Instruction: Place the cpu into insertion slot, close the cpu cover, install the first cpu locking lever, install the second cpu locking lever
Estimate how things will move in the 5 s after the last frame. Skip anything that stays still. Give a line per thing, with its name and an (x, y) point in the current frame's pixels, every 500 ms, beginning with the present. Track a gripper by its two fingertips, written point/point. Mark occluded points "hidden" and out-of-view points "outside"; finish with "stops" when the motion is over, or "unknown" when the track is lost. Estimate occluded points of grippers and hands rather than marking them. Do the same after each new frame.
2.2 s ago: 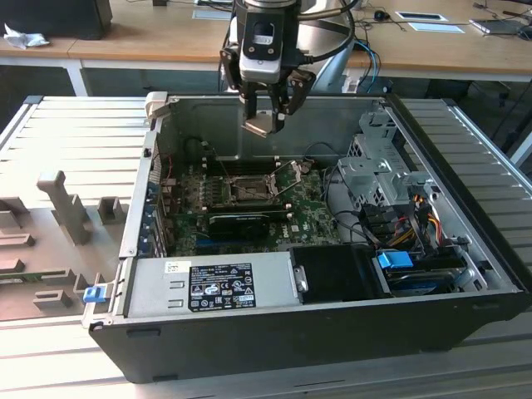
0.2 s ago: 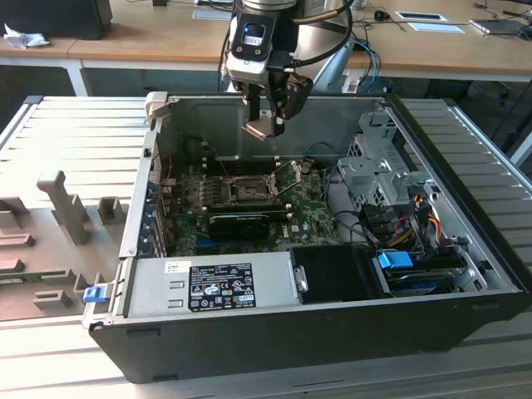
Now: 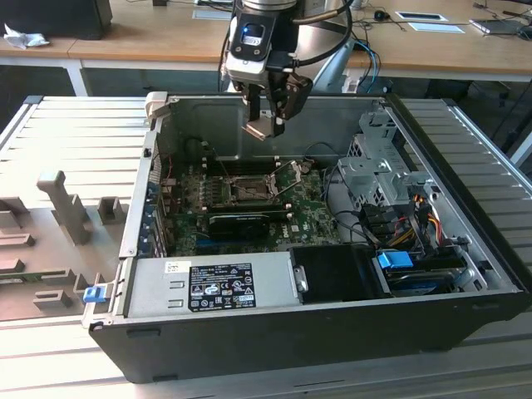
gripper: (276, 136)/(256, 123) (275, 136)/(256, 123) (275, 137)/(257, 123) (275, 137)/(257, 123) (275, 138)/(258, 124) (274, 139)/(259, 124) (274, 140)/(260, 125) (273, 142)/(260, 126) (273, 143)/(260, 127) stops

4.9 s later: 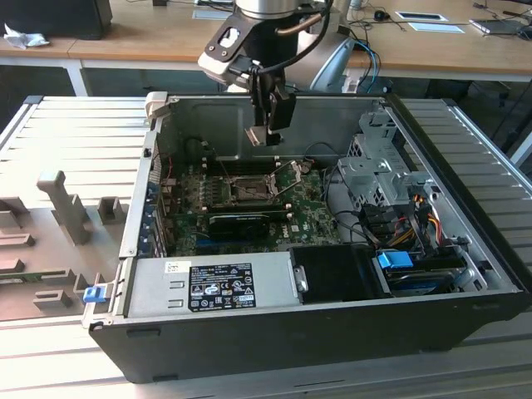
square silver CPU chip: (263, 136) (264, 138) (264, 142) (264, 145) (264, 148) (264, 151) (264, 155) (264, 160) (263, 163) stops
gripper: (272, 145)/(262, 129) (270, 148)/(264, 131) (269, 153)/(264, 136) (269, 156)/(265, 139) (269, 158)/(265, 142) (269, 161)/(265, 144) (269, 165)/(265, 148) (268, 171)/(264, 154) (267, 175)/(264, 158) stops

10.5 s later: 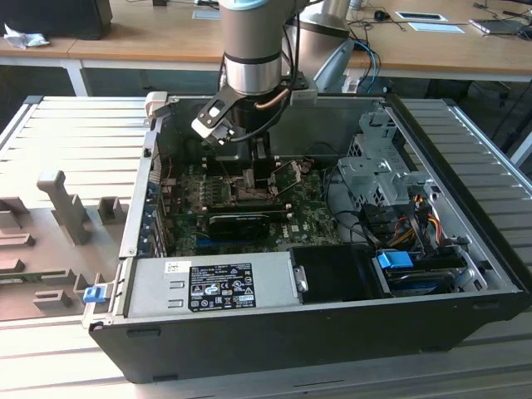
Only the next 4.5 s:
gripper: (261, 189)/(258, 172) (259, 190)/(257, 174) (258, 191)/(256, 174) (258, 191)/(256, 174) (258, 191)/(256, 175) (256, 193)/(254, 177) (255, 193)/(253, 177) (254, 196)/(253, 180) stops

